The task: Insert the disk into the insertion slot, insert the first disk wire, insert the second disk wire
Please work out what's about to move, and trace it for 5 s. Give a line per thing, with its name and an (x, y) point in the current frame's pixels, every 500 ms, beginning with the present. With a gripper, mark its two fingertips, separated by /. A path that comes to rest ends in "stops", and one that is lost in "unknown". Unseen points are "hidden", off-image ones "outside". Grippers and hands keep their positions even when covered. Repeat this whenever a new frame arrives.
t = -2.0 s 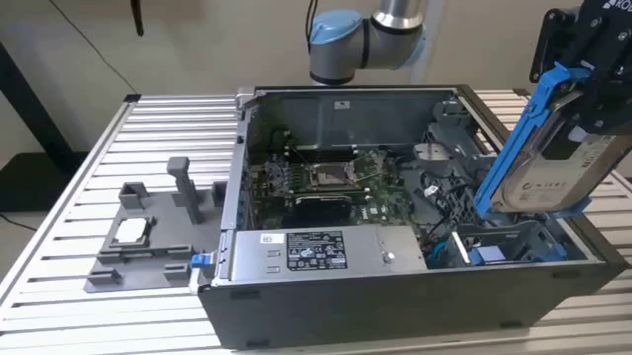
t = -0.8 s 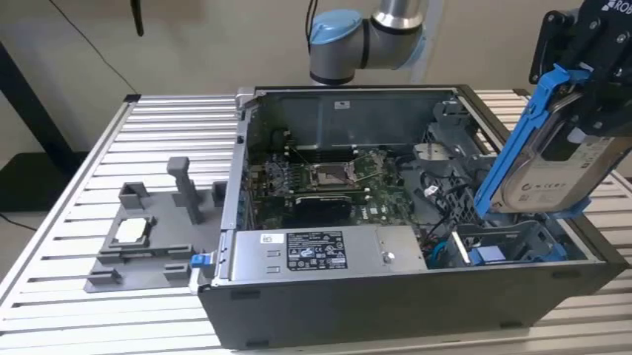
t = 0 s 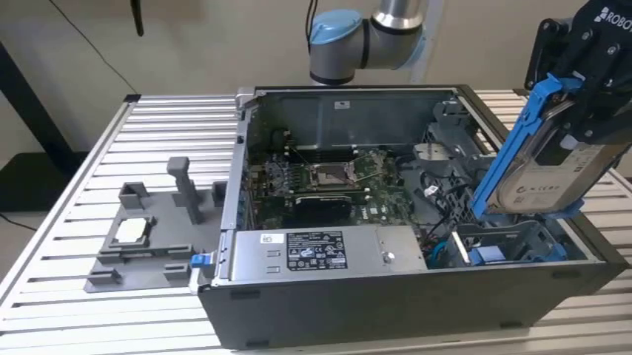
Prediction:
hard disk in blue caddy: (558, 153) (554, 158) (550, 164) (547, 170) (543, 176) (539, 182) (535, 187) (532, 193) (529, 198) (526, 203) (523, 207)
gripper: (531, 146)/(544, 162) (527, 152)/(540, 168) (523, 158)/(537, 174) (519, 164)/(532, 180) (515, 171)/(528, 187) (513, 176)/(526, 192) (512, 180)/(524, 196) (510, 185)/(522, 201) (508, 190)/(519, 206) (504, 196)/(516, 212) (501, 201)/(512, 217)

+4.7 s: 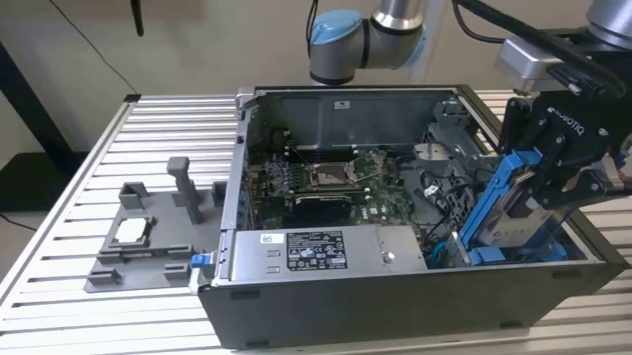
hard disk in blue caddy: (524, 205) (522, 209) (519, 212) (517, 216) (516, 219) (516, 219) (515, 221) (508, 233) (501, 244) (495, 256) (488, 267)
gripper: (503, 198)/(514, 214) (500, 203)/(510, 219) (496, 207)/(507, 223) stops

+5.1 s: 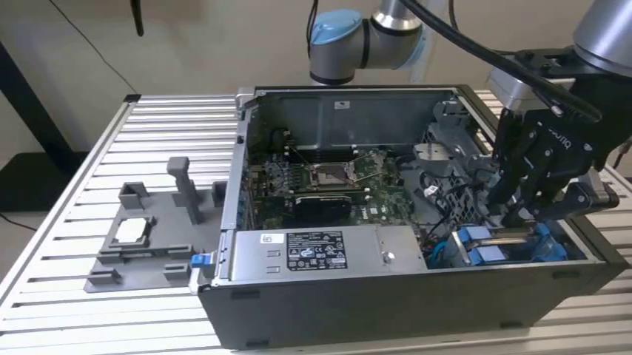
gripper: (495, 202)/(509, 223) (501, 196)/(515, 218) (507, 192)/(522, 214) (507, 187)/(522, 208) (506, 185)/(521, 206) (508, 177)/(523, 197) (516, 173)/(531, 192) (515, 176)/(531, 195) (519, 175)/(538, 193) stops

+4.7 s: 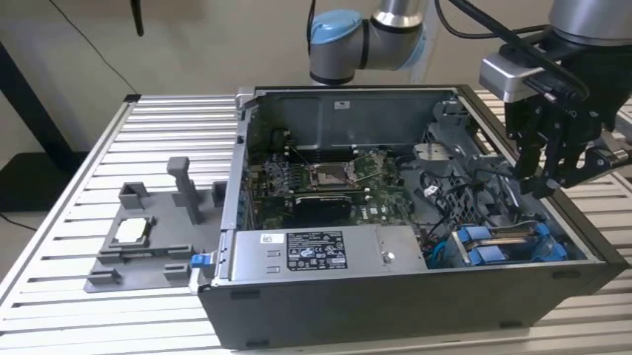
gripper: (521, 177)/(540, 195) (521, 178)/(539, 196) (521, 178)/(540, 196) (521, 178)/(540, 196) (524, 181)/(537, 194) (524, 181)/(537, 194) (526, 184)/(534, 191) (527, 185)/(533, 191) (527, 186)/(532, 191) (524, 188)/(529, 193) (523, 191)/(529, 196)

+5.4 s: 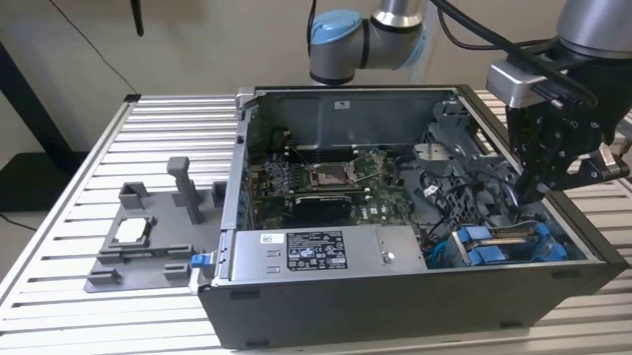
gripper: (523, 194)/(528, 199) (523, 196)/(528, 202) (522, 198)/(527, 204) (524, 200)/(529, 205) (524, 202)/(529, 207) stops

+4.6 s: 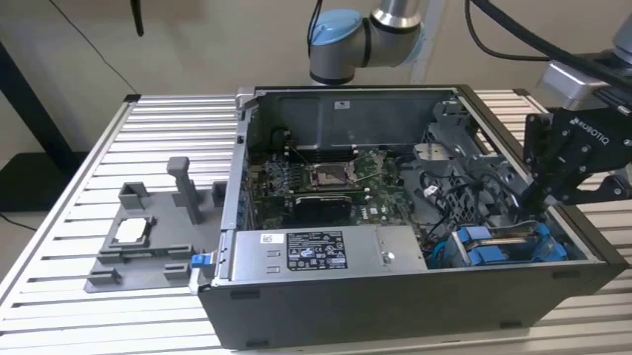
gripper: (525, 205)/(530, 211) (525, 206)/(529, 212) (524, 208)/(529, 214) (525, 211)/(529, 217) (524, 214)/(528, 220) (524, 215)/(527, 221) (522, 217)/(526, 222) stops

